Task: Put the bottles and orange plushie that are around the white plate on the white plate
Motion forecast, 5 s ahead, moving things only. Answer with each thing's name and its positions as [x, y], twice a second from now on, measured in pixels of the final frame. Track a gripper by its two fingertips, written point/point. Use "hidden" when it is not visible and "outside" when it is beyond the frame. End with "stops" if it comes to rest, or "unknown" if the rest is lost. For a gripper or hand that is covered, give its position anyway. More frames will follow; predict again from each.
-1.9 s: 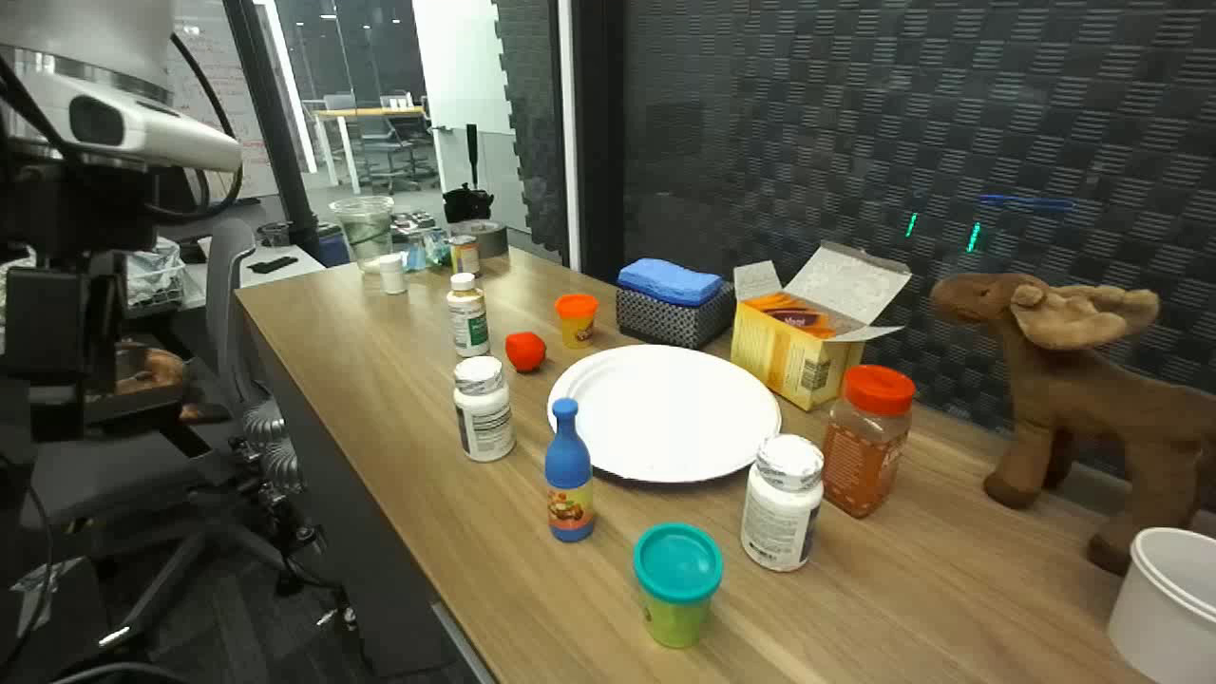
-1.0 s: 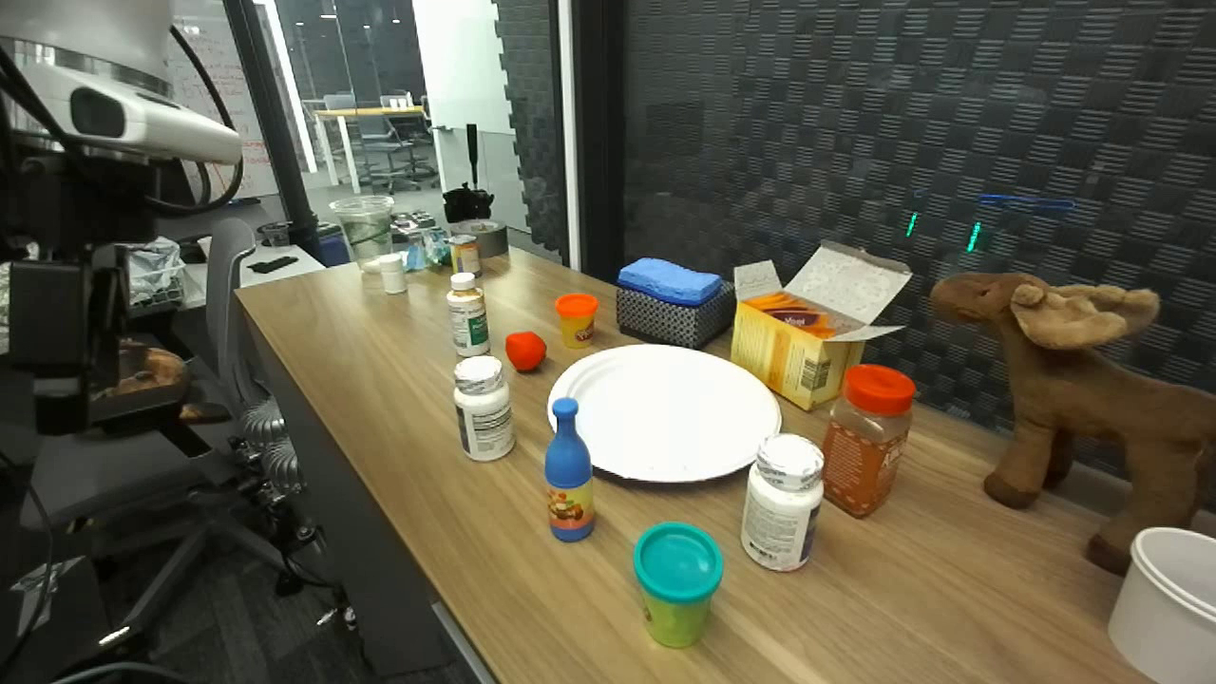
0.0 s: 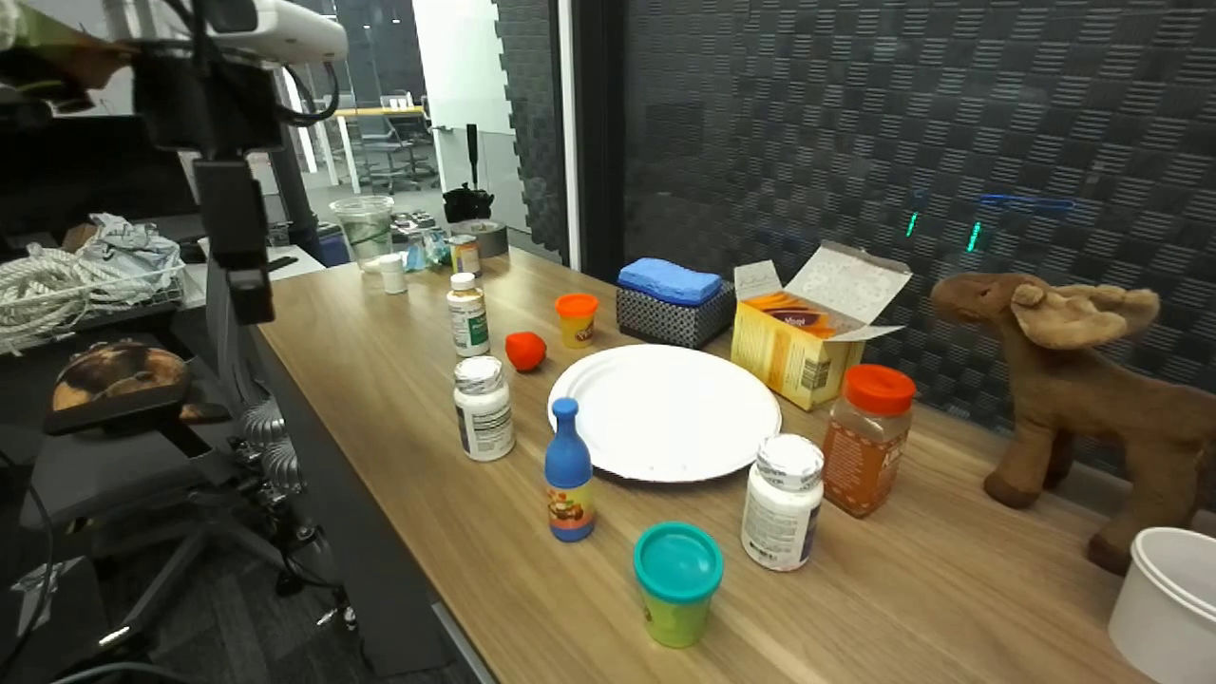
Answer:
yellow Play-Doh tub with orange lid: [576, 319] [576, 319] [576, 319] [576, 319] [576, 319] [576, 319] [576, 319] [577, 320] [604, 301] [635, 297] [657, 322]
gripper: [260, 320]/[259, 300] [424, 266]/[404, 244] [513, 245]/[485, 224] [557, 258]/[526, 237] [582, 295]/[549, 273] [594, 310]/[559, 286] [592, 320]/[559, 296] [583, 322]/[563, 307] [608, 298]/[588, 283] [651, 299]/[633, 282] [679, 331]/[663, 311]

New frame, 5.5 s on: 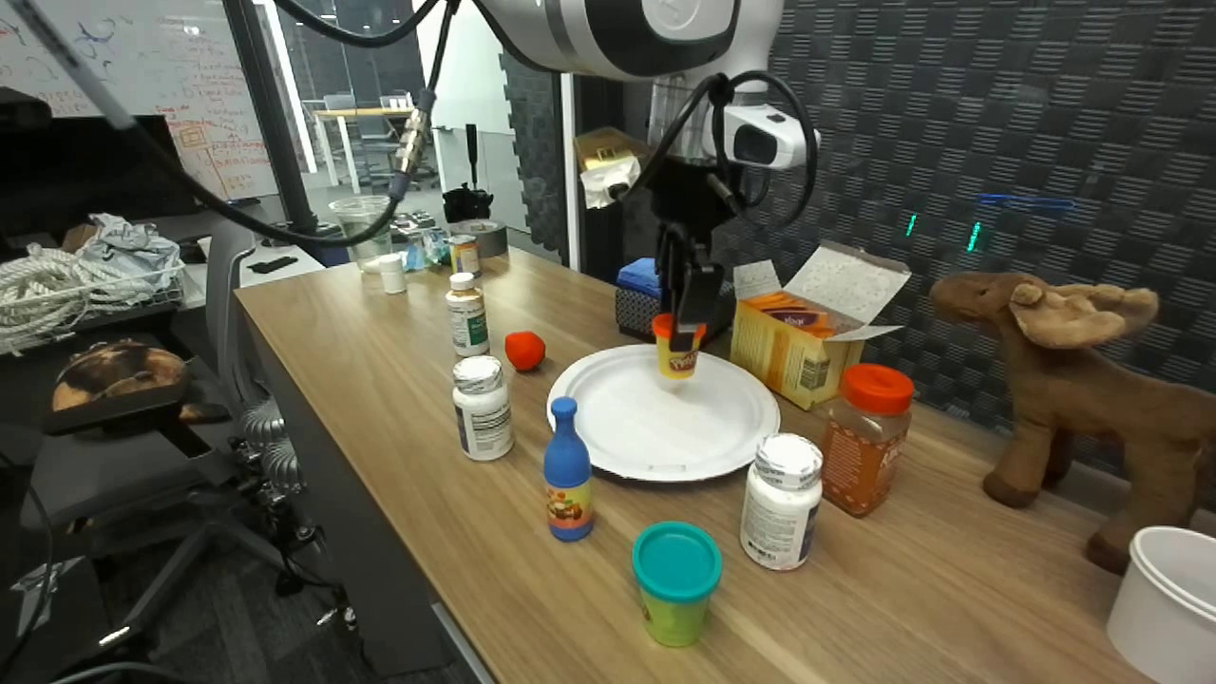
yellow Play-Doh tub with orange lid: [676, 346] [684, 358] [688, 365] stops
pill bottle with green label: [467, 315] [467, 315] [467, 315] [467, 315] [467, 315] [467, 315] [467, 315] [467, 314] [471, 308] [506, 291] [561, 282]
gripper: [680, 352]/[668, 327] [688, 366]/[676, 341] [693, 374]/[678, 342] [656, 303]/[628, 271] [521, 262]/[488, 249] [458, 271]/[422, 259] [464, 279]/[426, 264] [466, 299]/[442, 288] [464, 293]/[451, 287] [494, 272]/[483, 266] [559, 249]/[550, 243]

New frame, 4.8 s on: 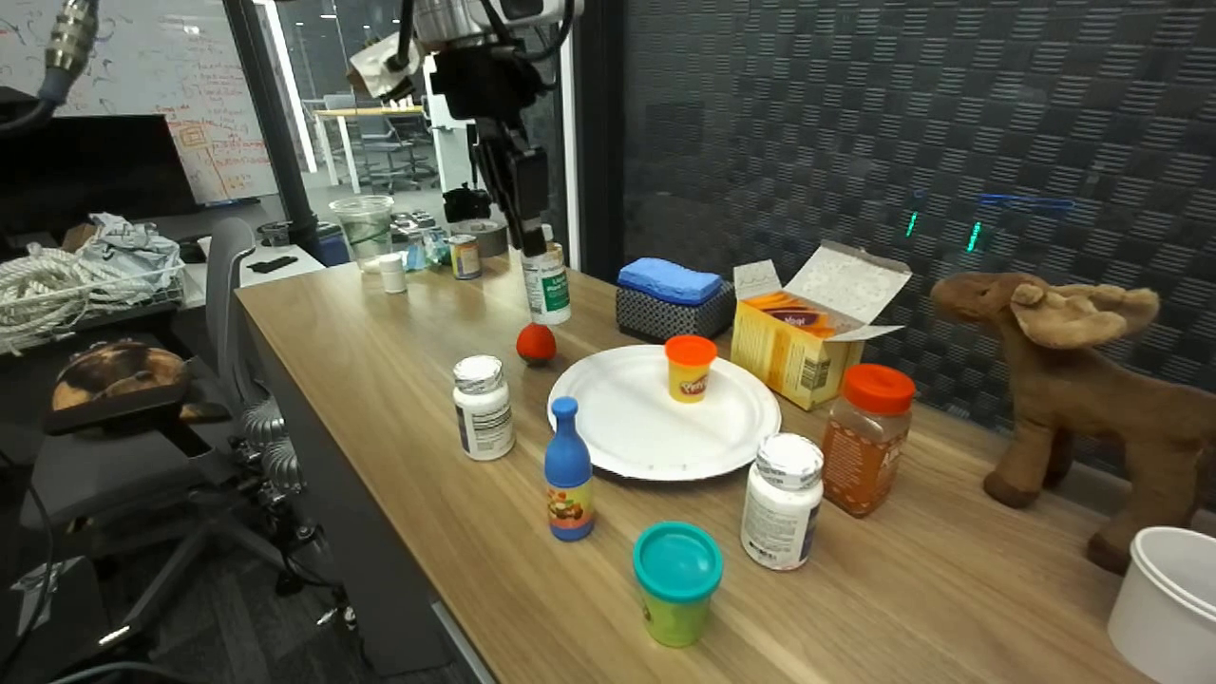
pill bottle with green label: [545, 277] [584, 289] [617, 306] [631, 320] [633, 338] [635, 350] stops
gripper: [536, 253]/[526, 247] [580, 258]/[571, 251] [612, 282]/[602, 275] [626, 299]/[617, 290] [627, 316]/[619, 306] [632, 320]/[616, 300] [653, 276]/[629, 245] [578, 323]/[563, 283] [518, 380]/[508, 336] [500, 395]/[493, 349] [490, 400]/[487, 375]

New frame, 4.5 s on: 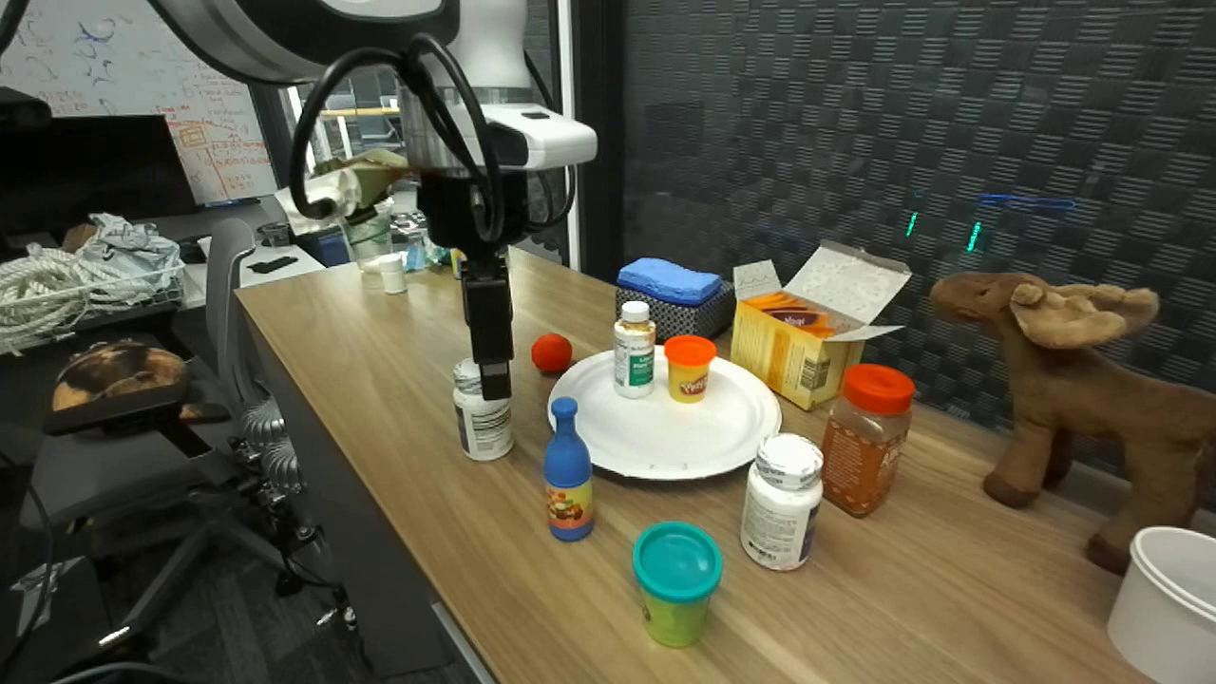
white supplement bottle: [483, 408] [475, 408] [472, 402] [493, 358] [531, 344] [560, 351] [577, 355] [584, 356] [597, 358] [605, 363] [608, 368]
gripper: [499, 396]/[492, 350] [489, 400]/[487, 376] [476, 389]/[474, 366] [500, 342]/[497, 322] [541, 324]/[534, 306] [573, 336]/[565, 318] [588, 342]/[579, 324] [590, 342]/[579, 324] [611, 340]/[598, 323] [618, 346]/[599, 322] [613, 335]/[584, 300]

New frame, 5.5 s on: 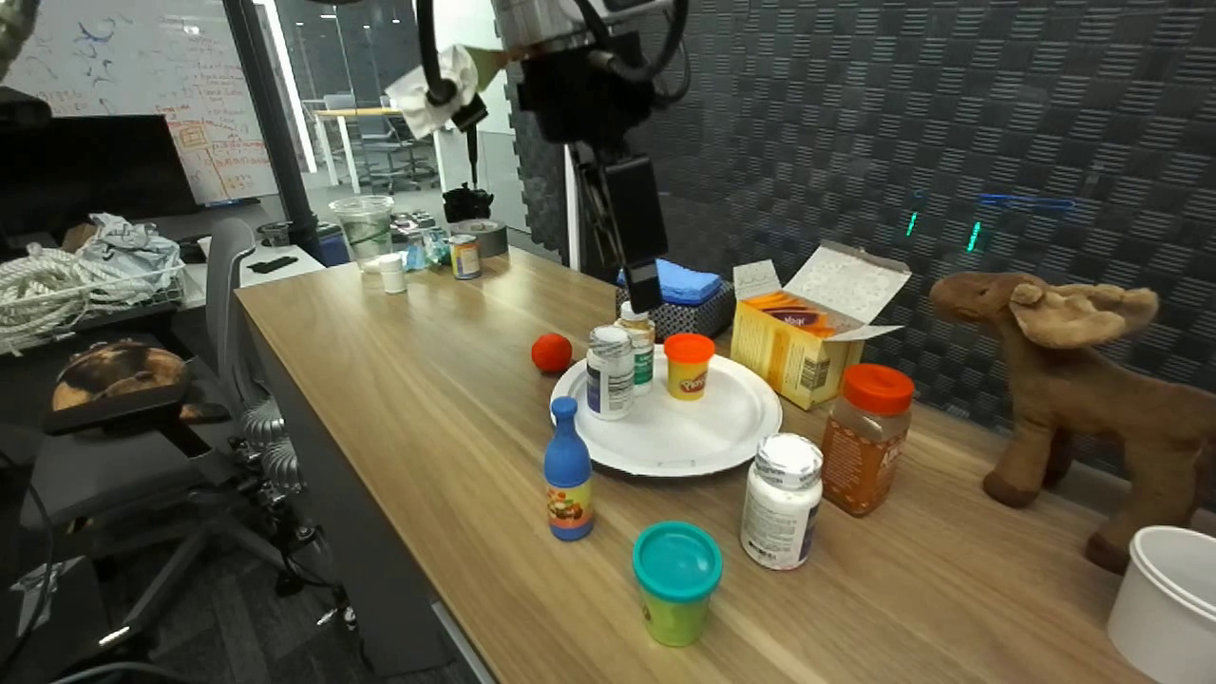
spice jar with orange lid: [866, 441] [866, 441] [866, 441] [866, 441] [866, 441] [863, 440] [840, 414] [783, 320] [712, 325] [696, 349] [695, 361]
gripper: [647, 308]/[617, 269] [743, 285]/[703, 244] [810, 327]/[776, 272] [838, 372]/[814, 309] [869, 405]/[843, 341] [888, 426]/[872, 384] [871, 412]/[859, 378] [802, 287]/[791, 267] [721, 293]/[712, 278] [706, 318]/[697, 302] [706, 335]/[697, 318]

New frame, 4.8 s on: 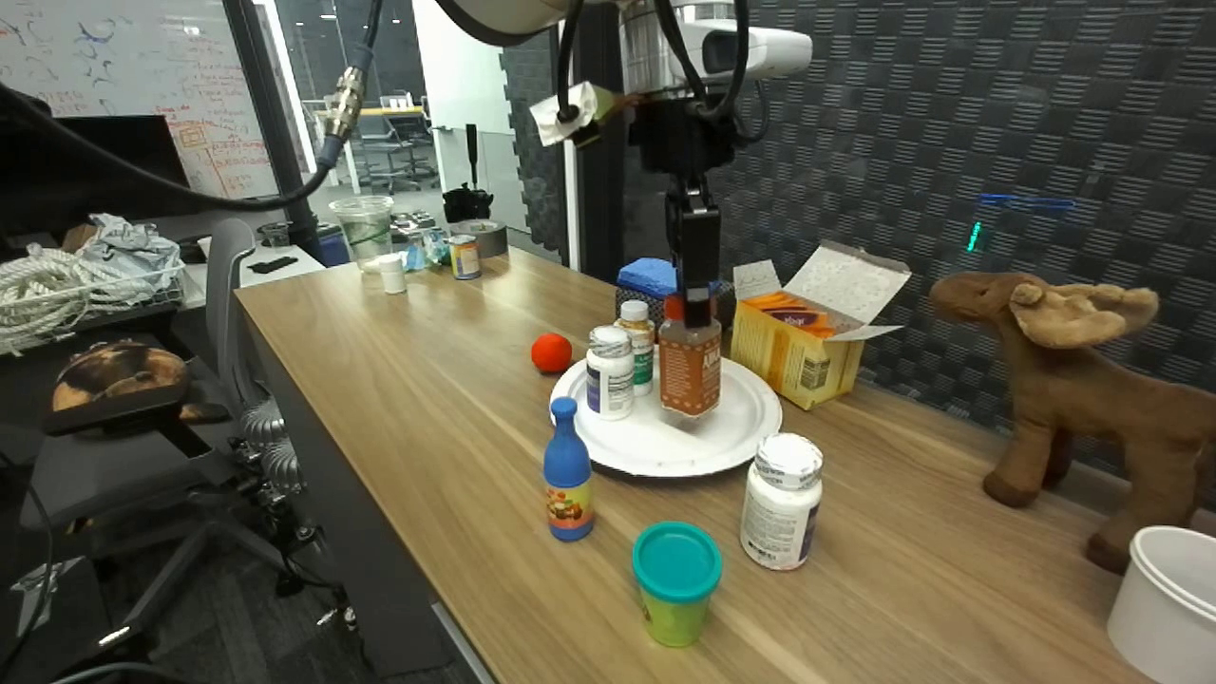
spice jar with orange lid: [690, 357] [704, 366] [715, 367] stops
gripper: [700, 327]/[692, 311] [715, 337]/[707, 320] [725, 338]/[718, 320] [736, 341]/[727, 318] [744, 319]/[729, 283] [743, 345]/[730, 297] [752, 413]/[741, 347] [766, 455]/[756, 379] [759, 488]/[750, 408] [771, 487]/[764, 432] [777, 480]/[771, 443]

